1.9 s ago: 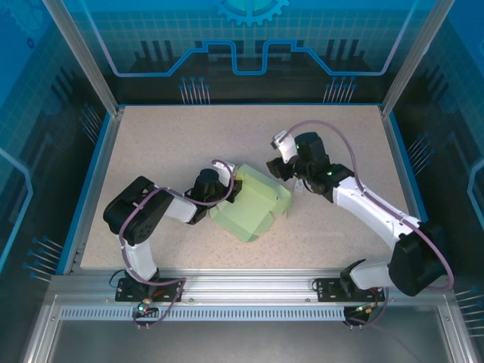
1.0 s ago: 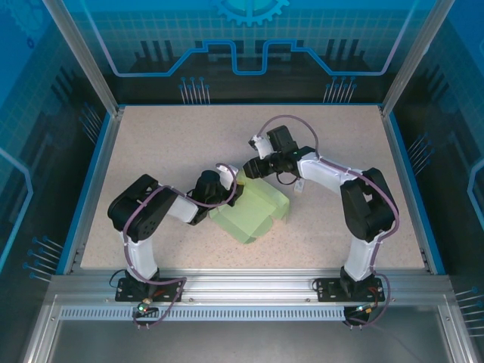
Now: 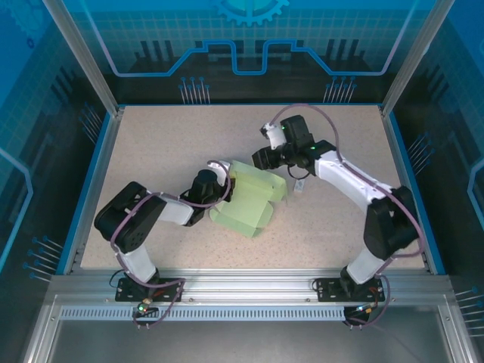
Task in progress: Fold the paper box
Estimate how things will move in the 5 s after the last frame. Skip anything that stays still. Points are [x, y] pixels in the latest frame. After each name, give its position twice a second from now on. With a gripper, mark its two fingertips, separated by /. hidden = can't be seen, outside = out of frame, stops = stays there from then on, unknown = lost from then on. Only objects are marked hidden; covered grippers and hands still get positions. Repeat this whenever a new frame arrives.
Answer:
robot's left gripper: [232, 178]/[233, 178] [222, 181]/[223, 181] [220, 181]/[221, 181] stops
robot's right gripper: [254, 160]/[262, 156] [256, 176]/[267, 170] [257, 181]/[268, 176] [248, 182]/[258, 179] [263, 199]/[275, 196] [261, 199]/[274, 197] [261, 191]/[274, 189] [252, 186]/[264, 183] [245, 188]/[257, 185] [256, 189]/[268, 183] [299, 171]/[311, 169]

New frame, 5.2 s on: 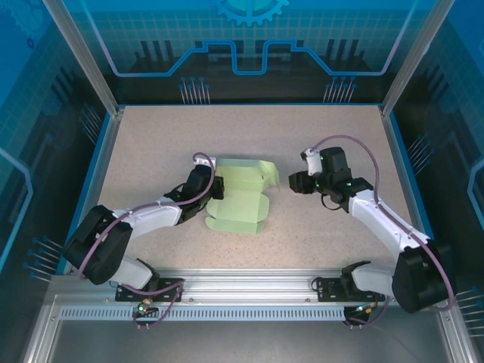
robot's right gripper: [291, 179]/[301, 177] [272, 184]/[280, 179] [262, 182]/[269, 176] [260, 175]/[266, 171] [266, 170]/[268, 169] [269, 169]/[271, 168] [267, 170]/[270, 169] [256, 176]/[271, 168] [260, 164]/[277, 156] [268, 168]/[285, 161] [276, 177]/[292, 171]

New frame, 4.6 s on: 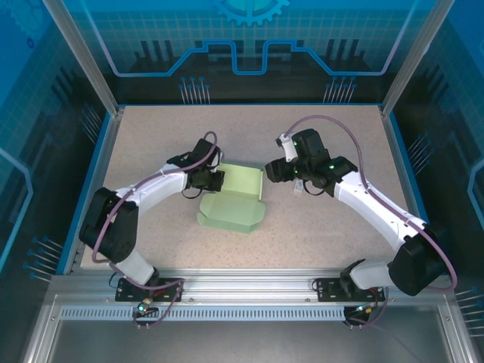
robot's left gripper: [216, 183]/[217, 183] [220, 185]/[221, 185] [225, 176]/[232, 178] [227, 178]/[233, 181] [216, 177]/[226, 179] [212, 175]/[222, 177] [212, 174]/[222, 175] [217, 171]/[230, 174] [229, 169]/[240, 175] [237, 171]/[243, 175] [239, 168]/[245, 171]
robot's right gripper: [270, 168]/[286, 162] [277, 178]/[293, 172] [279, 182]/[295, 177] [274, 187]/[289, 181] [248, 190]/[265, 178] [250, 196]/[266, 184] [255, 197]/[266, 188] [259, 194]/[268, 187] [262, 190]/[270, 185] stops

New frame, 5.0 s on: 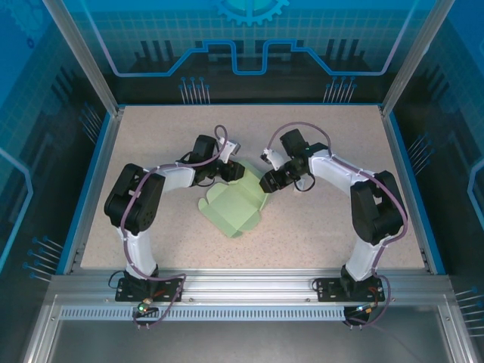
robot's left gripper: [239, 168]/[245, 170] [236, 169]/[243, 172] [235, 167]/[240, 170] [236, 166]/[240, 167] [234, 165]/[236, 165] [234, 165]/[236, 165] [225, 167]/[234, 170] [221, 170]/[233, 174] [225, 172]/[233, 175] [227, 172]/[232, 174] [223, 165]/[236, 170]

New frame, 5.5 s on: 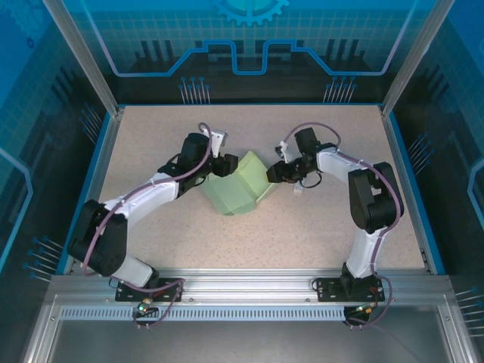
light green paper box: [240, 182] [248, 179] [255, 175] [255, 175] [255, 175] [255, 175] [255, 175] [255, 175] [255, 175] [255, 175] [238, 177]
small white packet: [299, 185] [299, 186] [299, 186] [299, 186] [299, 186] hidden hidden hidden [265, 180] [265, 181] [250, 186]
robot's left gripper: [221, 154]/[235, 159] [214, 149]/[229, 154] [206, 150]/[222, 153] [207, 160]/[222, 162] [209, 165]/[223, 166] [209, 166]/[223, 167] [204, 166]/[219, 167] [201, 167]/[216, 168] [201, 167]/[216, 168] [200, 169]/[215, 169] [182, 170]/[197, 165]
robot's right gripper: [266, 180]/[274, 181] [271, 187]/[281, 188] [280, 178]/[292, 177] [291, 190]/[306, 187] [292, 185]/[304, 183] [294, 187]/[303, 186] [276, 175]/[283, 173] [260, 180]/[270, 176] [275, 174]/[287, 171] [270, 186]/[282, 184] [253, 199]/[263, 198]

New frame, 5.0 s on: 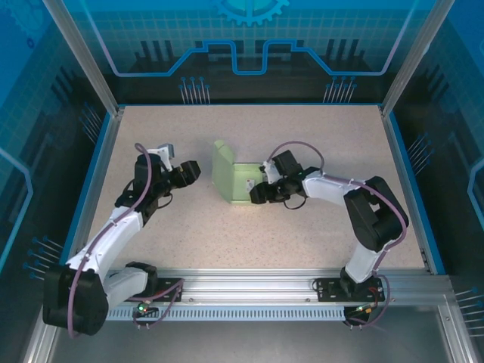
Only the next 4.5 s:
light green paper box: [238, 177] [228, 172] [229, 172] [229, 173] [229, 178] [229, 178] [229, 178] [231, 178] [250, 181] [256, 180]
small white packet: [250, 186] [243, 187] [242, 189] [241, 190] [238, 197] [238, 197] [238, 197] [240, 199] [259, 201] [264, 202]
robot's left gripper: [181, 170]/[197, 165] [169, 174]/[185, 168] [168, 183]/[184, 176] [167, 189]/[184, 181] [170, 193]/[185, 186] [179, 189]/[194, 184] [180, 189]/[195, 185] [180, 189]/[195, 184] [191, 187]/[206, 185] [216, 180]/[230, 181]
robot's right gripper: [252, 199]/[263, 198] [237, 203]/[248, 200] [248, 161]/[261, 159] [247, 175]/[259, 173] [253, 186]/[265, 183] [245, 157]/[255, 150] [243, 157]/[247, 153] [248, 159]/[248, 158] [264, 161]/[265, 160] [272, 162]/[273, 161]

